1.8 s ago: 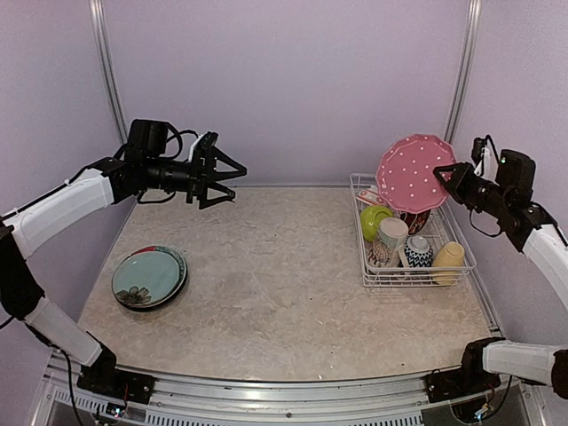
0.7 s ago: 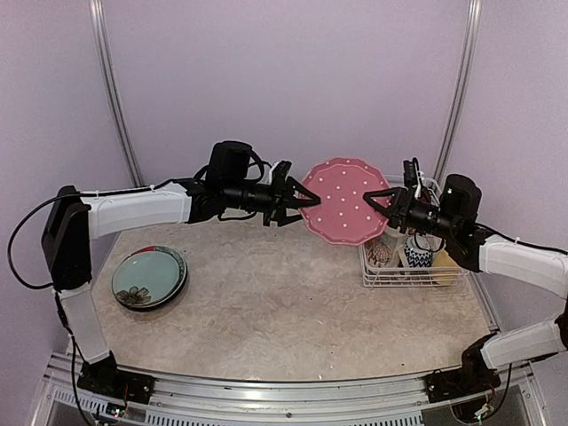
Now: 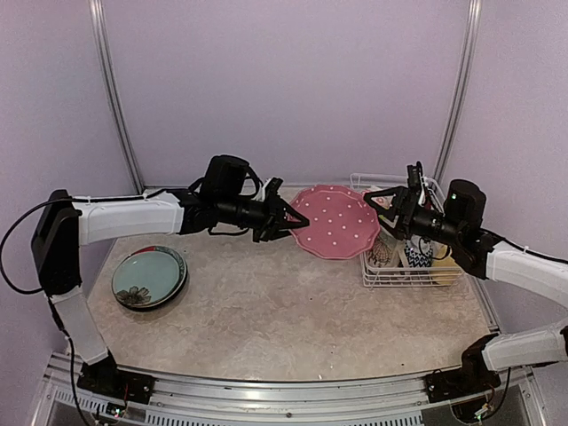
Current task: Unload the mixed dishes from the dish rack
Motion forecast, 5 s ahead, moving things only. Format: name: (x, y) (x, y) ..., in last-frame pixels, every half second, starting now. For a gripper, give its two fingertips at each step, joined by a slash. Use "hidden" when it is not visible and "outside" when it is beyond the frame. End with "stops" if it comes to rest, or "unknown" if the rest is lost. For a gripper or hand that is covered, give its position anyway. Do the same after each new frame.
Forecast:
pink polka-dot plate: (335, 222) (195, 224) (160, 248) (146, 271) (144, 274) stops
robot's left gripper: (303, 227)/(306, 222) (170, 238)/(172, 232) (123, 276)/(124, 270) (128, 283)/(129, 277) (120, 296)/(127, 270) (110, 289)/(121, 253) (158, 209)/(176, 170) (159, 180)/(172, 139) (151, 172)/(168, 142) (173, 136)/(191, 113) (174, 154)/(192, 136)
robot's right gripper: (365, 197)/(373, 213) (371, 189)/(384, 200) (367, 193)/(381, 204) (368, 192)/(382, 203) (367, 194)/(382, 205) (367, 195)/(382, 206) (370, 191)/(390, 202) (380, 189)/(408, 200) (392, 198)/(425, 206) (423, 186)/(452, 194) (421, 196)/(434, 199)

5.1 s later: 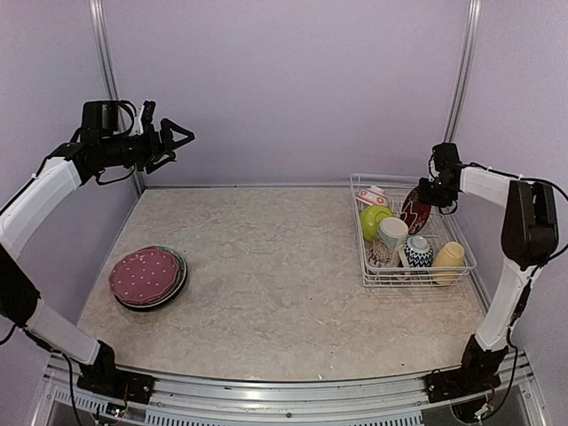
dark red floral plate: (415, 210) (415, 210) (415, 209) (410, 198) (393, 186) (354, 185) (320, 198) (302, 205) (298, 206) (259, 211) (205, 217)
robot's left gripper: (175, 154)/(193, 137) (179, 154)/(196, 136) (183, 155)/(199, 137) (186, 156)/(199, 135) (203, 167)/(217, 147) (252, 196)/(263, 176) (267, 212)/(276, 196) (268, 211)/(275, 199) (272, 210)/(273, 209) (265, 209)/(266, 208) (222, 214)/(223, 213)
robot's right gripper: (421, 198)/(431, 200) (426, 200)/(430, 201) (425, 198)/(428, 199) (446, 172)/(448, 173) (433, 169)/(435, 170) (370, 180)/(371, 181) (327, 200)/(328, 201) (320, 195)/(321, 196) (317, 198)/(318, 199) (311, 188)/(323, 198) (338, 176)/(361, 185)

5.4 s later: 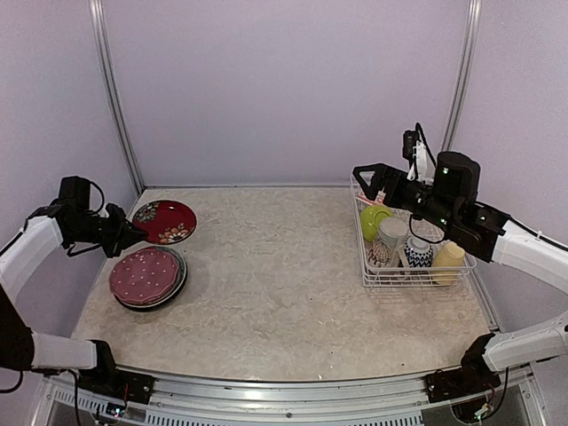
dark red floral plate: (164, 222) (146, 259) (147, 264) stops
robot's left gripper: (147, 235)/(147, 234) (128, 272)/(129, 271) (130, 276)/(136, 261) (114, 282)/(128, 248) (136, 196)/(160, 170) (178, 160)/(203, 143) (183, 169)/(205, 153) (191, 172)/(210, 155) (195, 176)/(214, 159) (199, 178)/(218, 161) (203, 179)/(221, 162)
robot's right gripper: (356, 170)/(382, 178) (357, 177)/(385, 184) (361, 174)/(389, 183) (367, 179)/(397, 186) (380, 192)/(415, 197) (411, 206)/(448, 208) (413, 216)/(448, 218) (377, 225)/(408, 225) (373, 232)/(405, 232) (375, 232)/(401, 232) (382, 215)/(409, 218)

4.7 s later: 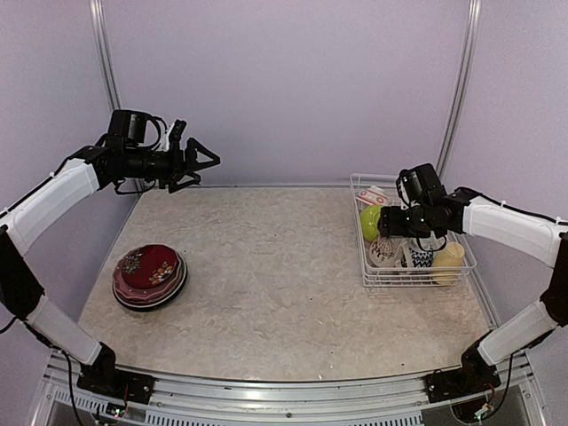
tall white patterned mug: (390, 243) (395, 234) (399, 227) (399, 220) (367, 221) (335, 223) (330, 218) (280, 231) (223, 219) (197, 225) (189, 226)
robot's left gripper: (201, 178)/(219, 161) (204, 179)/(223, 163) (211, 187)/(229, 169) (229, 193)/(239, 170) (298, 214)/(301, 191) (316, 218)/(316, 202) (317, 205)/(317, 201) (272, 215)/(272, 212) (226, 192)/(228, 190) (210, 213)/(213, 213) (202, 219)/(205, 218)
robot's right gripper: (379, 225)/(406, 226) (386, 208)/(411, 214) (403, 204)/(421, 218) (406, 190)/(417, 209) (370, 183)/(375, 203) (341, 192)/(345, 212) (340, 188)/(340, 208) (356, 195)/(366, 215) (384, 185)/(406, 200) (396, 190)/(421, 204) (402, 189)/(427, 202)

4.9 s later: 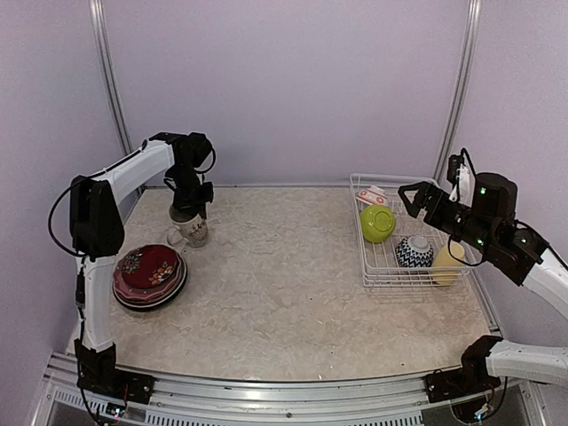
robot's left gripper: (202, 219)/(205, 218) (201, 222)/(207, 221) (195, 213)/(213, 210) (189, 193)/(220, 188) (192, 154)/(223, 147) (193, 168)/(222, 164) (188, 168)/(218, 164) (188, 169)/(218, 164) (190, 172)/(220, 168) (192, 174)/(222, 170) (195, 174)/(225, 171)
robot's right gripper: (401, 189)/(427, 203) (400, 190)/(426, 203) (406, 191)/(432, 205) (406, 192)/(433, 205) (390, 208)/(423, 214) (378, 191)/(407, 187) (362, 194)/(384, 182) (363, 204)/(382, 188) (364, 204)/(381, 188) (368, 194)/(380, 183) (373, 193)/(387, 183)

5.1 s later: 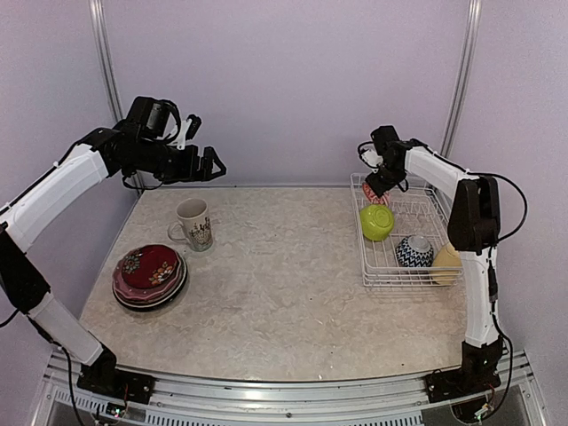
red and white patterned bowl: (377, 192) (376, 192) (377, 192) (376, 189) (379, 176) (365, 168) (310, 189) (278, 209) (269, 221) (261, 233) (251, 242)
robot's left gripper: (195, 174)/(225, 171) (195, 175)/(225, 172) (195, 175)/(225, 172) (195, 175)/(225, 172) (195, 175)/(225, 172) (198, 175)/(227, 171) (234, 200)/(260, 196) (244, 224)/(261, 222) (246, 228)/(255, 227) (243, 238)/(245, 238) (230, 245)/(231, 245)
robot's right gripper: (376, 192)/(390, 182) (385, 189)/(396, 181) (385, 186)/(390, 183) (391, 178)/(392, 177) (400, 161)/(400, 161) (387, 157)/(388, 156) (322, 193)/(323, 193) (294, 210)/(295, 210) (282, 227)/(283, 227) (268, 229)/(293, 232) (312, 203)/(348, 206)

